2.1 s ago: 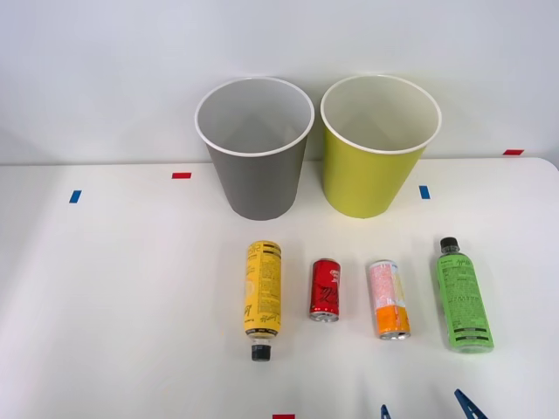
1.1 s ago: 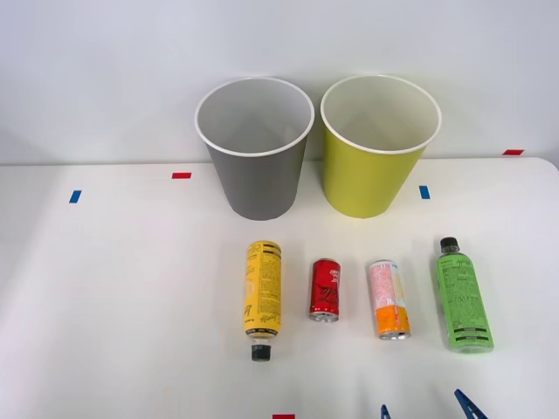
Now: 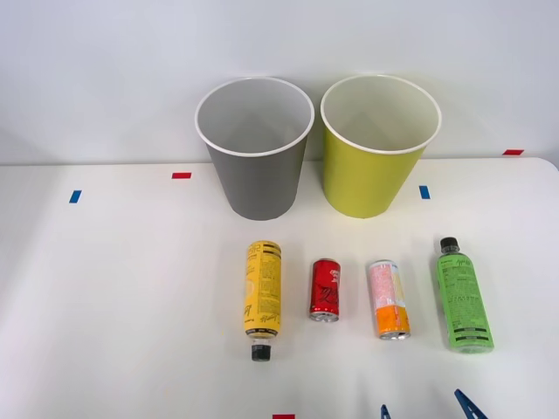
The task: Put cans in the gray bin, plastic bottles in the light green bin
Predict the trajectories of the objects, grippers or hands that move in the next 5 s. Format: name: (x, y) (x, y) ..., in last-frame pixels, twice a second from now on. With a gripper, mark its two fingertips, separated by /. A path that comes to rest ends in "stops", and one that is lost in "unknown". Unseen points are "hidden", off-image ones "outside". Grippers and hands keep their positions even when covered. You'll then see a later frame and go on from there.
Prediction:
robot's right gripper: (387, 410)/(456, 396) (387, 410)/(456, 396) (387, 410)/(456, 396) (387, 400)/(455, 388) (400, 358)/(467, 349) (434, 354)/(503, 357) (441, 309)/(507, 315) (443, 262)/(507, 268) (454, 262)/(517, 271) (464, 280)/(532, 291) (456, 282)/(522, 293)

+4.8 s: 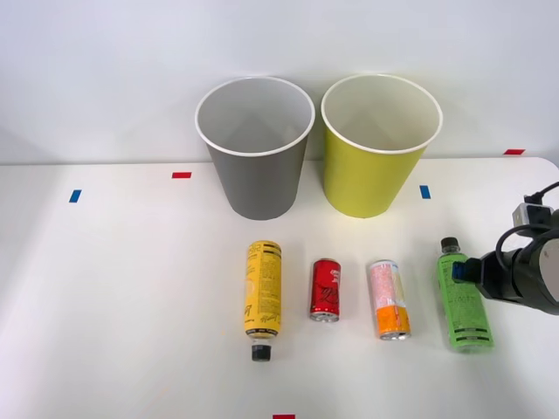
green plastic bottle: (464, 298) (464, 298) (464, 298) (464, 298) (464, 298) (464, 298) (463, 291) (463, 282) (464, 258) (436, 221) (421, 159)
robot's right gripper: (460, 280)/(527, 292) (445, 282)/(508, 291) (433, 280)/(494, 286) (430, 276)/(490, 281) (429, 281)/(488, 286) (429, 281)/(484, 286) (448, 282)/(459, 283) (446, 269)/(454, 268) (443, 242)/(450, 240) (414, 205)/(422, 203) (391, 131)/(398, 129)

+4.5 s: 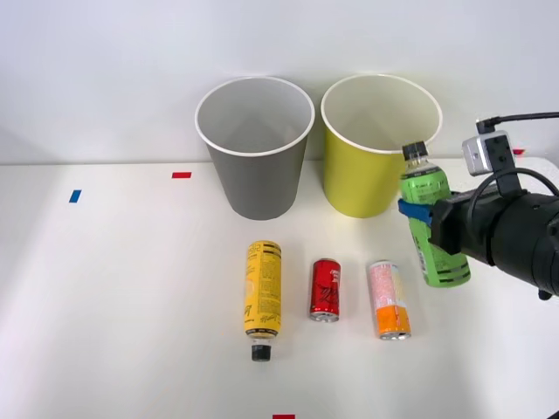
green plastic bottle: (434, 218) (420, 155) (406, 92) (392, 36) (384, 82) (375, 128) (372, 154) (375, 152) (379, 150) (376, 152) (372, 154)
robot's right gripper: (413, 201)/(420, 199) (390, 127)/(398, 125) (385, 38)/(393, 38) (391, 2)/(398, 3) (389, 5)/(396, 6) (370, 2)/(416, 5) (378, 38)/(434, 35) (420, 104)/(483, 97) (466, 171)/(535, 174) (481, 232)/(549, 246) (473, 266)/(543, 281)

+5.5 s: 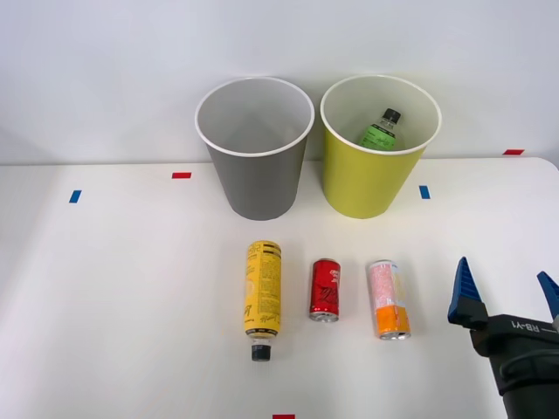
robot's right gripper: (467, 262)/(539, 276) (459, 285)/(530, 297) (420, 345)/(494, 340) (384, 380)/(453, 368) stops

